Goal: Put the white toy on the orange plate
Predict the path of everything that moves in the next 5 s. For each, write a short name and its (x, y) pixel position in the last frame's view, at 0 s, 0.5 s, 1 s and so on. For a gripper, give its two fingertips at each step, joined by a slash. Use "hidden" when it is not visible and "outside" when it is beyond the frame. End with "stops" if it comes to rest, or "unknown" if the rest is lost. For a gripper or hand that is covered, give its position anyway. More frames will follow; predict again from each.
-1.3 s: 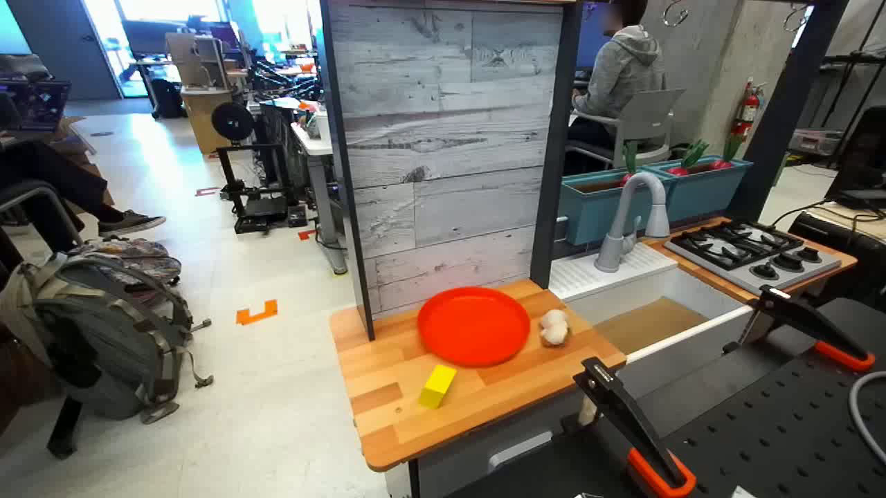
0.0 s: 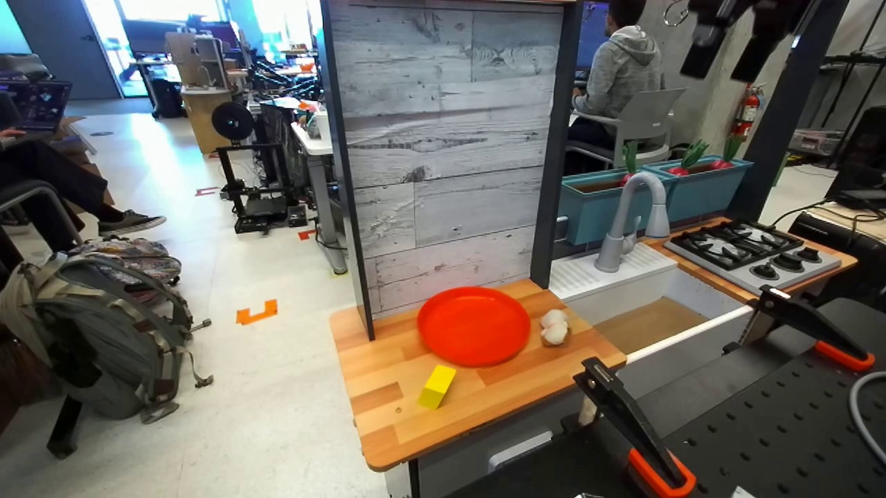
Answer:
white plush toy: (554, 328) (554, 328) (554, 328) (554, 328) (554, 328) (548, 324) (543, 319) (540, 315) stops
gripper: (742, 79)/(698, 76) (667, 192)/(623, 194) (634, 263)/(591, 271) (630, 300)/(588, 312) (611, 310)/(570, 324) (592, 314)/(551, 328) (583, 308)/(545, 321) (582, 304)/(542, 318) (569, 308)/(546, 317) (560, 313)/(557, 314) (570, 307)/(547, 316)

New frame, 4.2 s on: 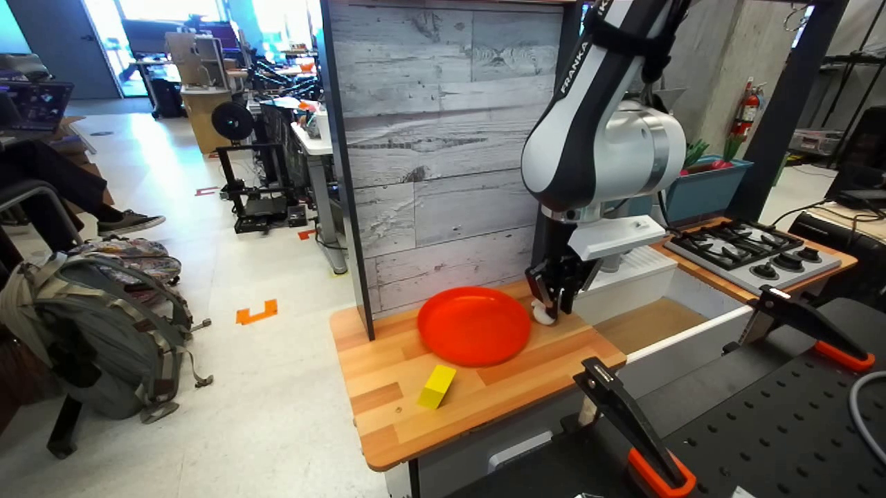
white plush toy: (544, 310) (541, 309) (537, 308) (537, 307) (537, 307) (537, 307) (537, 307) (537, 307) (533, 298) (528, 284) (509, 285)
gripper: (565, 311)/(551, 316) (564, 312)/(554, 315) (575, 303)/(543, 314) (575, 285)/(534, 297) (571, 271)/(530, 280) (570, 271)/(529, 280) (570, 280)/(529, 290) (551, 300)/(529, 306) (535, 299)/(528, 301) (530, 281)/(524, 282) (511, 281)/(505, 283)

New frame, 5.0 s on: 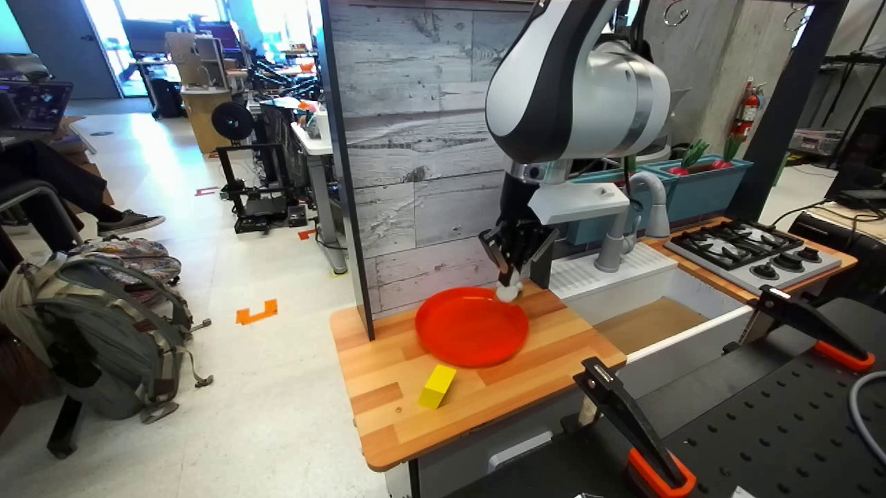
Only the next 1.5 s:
white plush toy: (509, 285) (497, 304) (486, 321) (486, 322)
gripper: (511, 281)/(505, 283) (493, 307)/(487, 309) (500, 311)/(479, 320) (509, 298)/(468, 316)

